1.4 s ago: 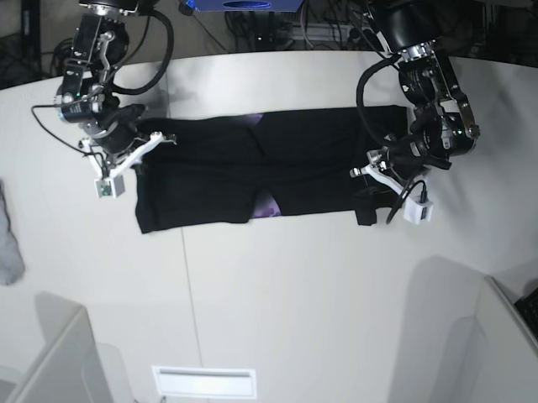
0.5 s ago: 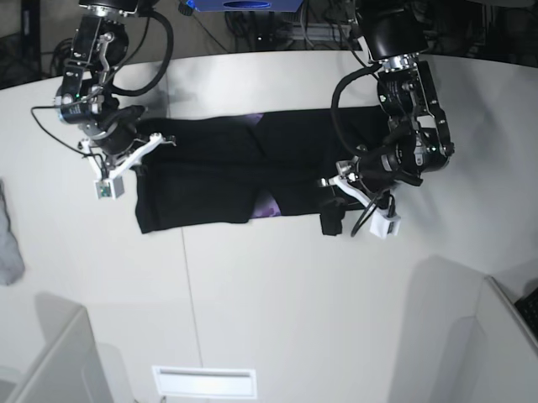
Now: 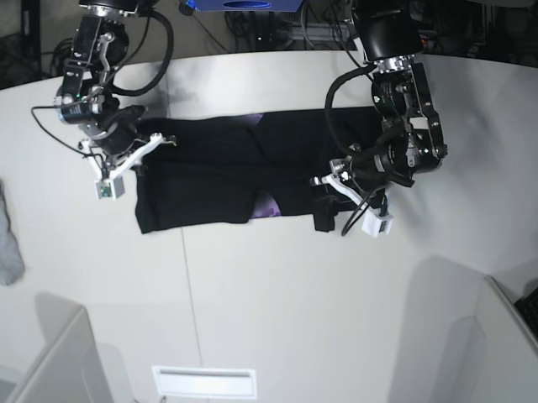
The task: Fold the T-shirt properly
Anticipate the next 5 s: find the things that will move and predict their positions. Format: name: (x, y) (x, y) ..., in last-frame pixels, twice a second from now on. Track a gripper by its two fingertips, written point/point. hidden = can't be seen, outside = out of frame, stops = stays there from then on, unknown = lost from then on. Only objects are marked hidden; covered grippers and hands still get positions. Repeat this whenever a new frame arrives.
black T-shirt with orange and purple print: (261, 167) (261, 167) (261, 166) (261, 166) (261, 166) (261, 166) (259, 167) (253, 172) (262, 171) (280, 169) (286, 168)
robot's left gripper: (317, 199)/(314, 200) (296, 190)/(270, 191) (339, 210)/(318, 215) (472, 152)/(472, 152) (464, 138)/(464, 138) (423, 142)/(423, 142) (406, 164)/(406, 164) (373, 178)/(373, 178) (362, 178)/(362, 178) (348, 183)/(348, 183) (349, 183)/(349, 183)
robot's right gripper: (148, 179)/(148, 179) (148, 179)/(148, 179) (131, 196)/(131, 196) (147, 208)/(119, 206) (159, 199)/(136, 193) (173, 188)/(152, 182) (164, 184)/(161, 183) (173, 203)/(170, 203) (210, 208)/(207, 208) (247, 208)/(244, 208) (279, 196)/(276, 197)

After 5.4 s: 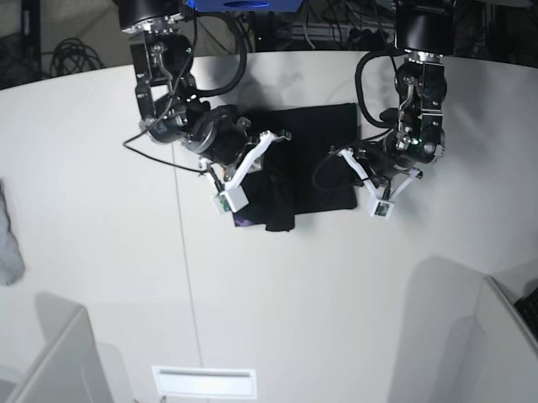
black T-shirt with orange and purple print: (292, 164) (293, 163) (294, 163) (295, 162) (298, 159) (296, 159) (295, 159) (295, 159) (295, 159) (292, 160) (283, 153)
robot's left gripper: (351, 180)/(350, 180) (354, 178)/(354, 178) (420, 152)/(420, 152) (470, 140)/(470, 140) (469, 140)/(469, 140) (434, 148)/(434, 148) (404, 158)/(377, 156) (377, 163)/(339, 163) (354, 169)/(320, 170) (343, 167)/(337, 169) (318, 176)/(313, 174)
robot's right gripper: (285, 184)/(282, 185) (298, 178)/(295, 179) (297, 174)/(294, 175) (322, 179)/(298, 183) (369, 169)/(344, 178) (271, 195)/(271, 195) (197, 188)/(197, 188) (192, 184)/(192, 184) (171, 179)/(171, 179) (144, 184)/(144, 184) (108, 163)/(108, 163)

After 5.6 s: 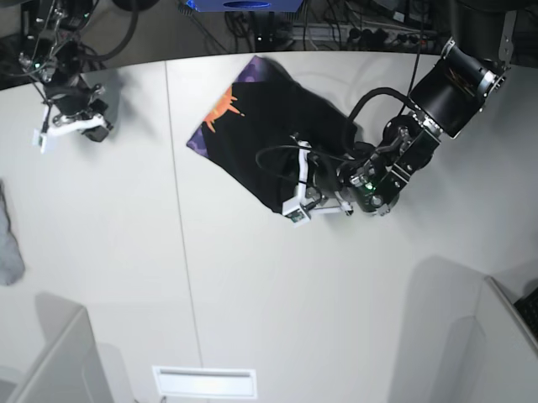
black T-shirt with orange and purple print: (271, 135) (275, 141) (273, 151) (264, 157) (260, 160) stops
robot's left gripper: (294, 172)/(290, 168) (284, 183)/(283, 177) (269, 186)/(269, 179) (248, 188)/(248, 182) (247, 193)/(247, 187) (243, 235)/(245, 193) (346, 303)/(325, 269) (421, 135)/(421, 135) (402, 13)/(401, 13) outside outside
robot's right gripper: (97, 145)/(97, 145) (100, 115)/(100, 115) (110, 105)/(110, 105) (108, 106)/(108, 106) (108, 110)/(108, 110) (108, 109)/(108, 109) (110, 126)/(110, 126) (111, 131)/(111, 131) (117, 55)/(117, 55) outside outside

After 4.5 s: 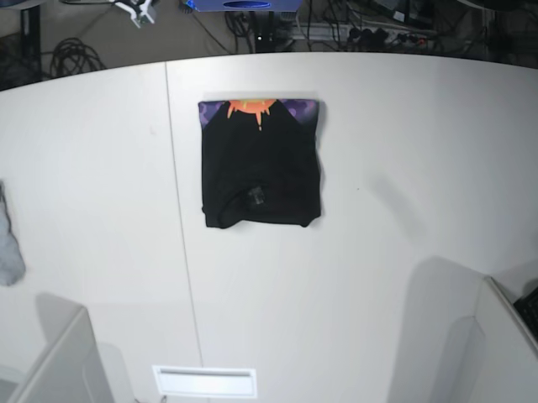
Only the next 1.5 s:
robot's left gripper: outside outside (339, 21)/(339, 21) (339, 18)/(338, 18)
robot's right gripper: outside outside (191, 2)/(191, 2) (204, 3)/(204, 3)

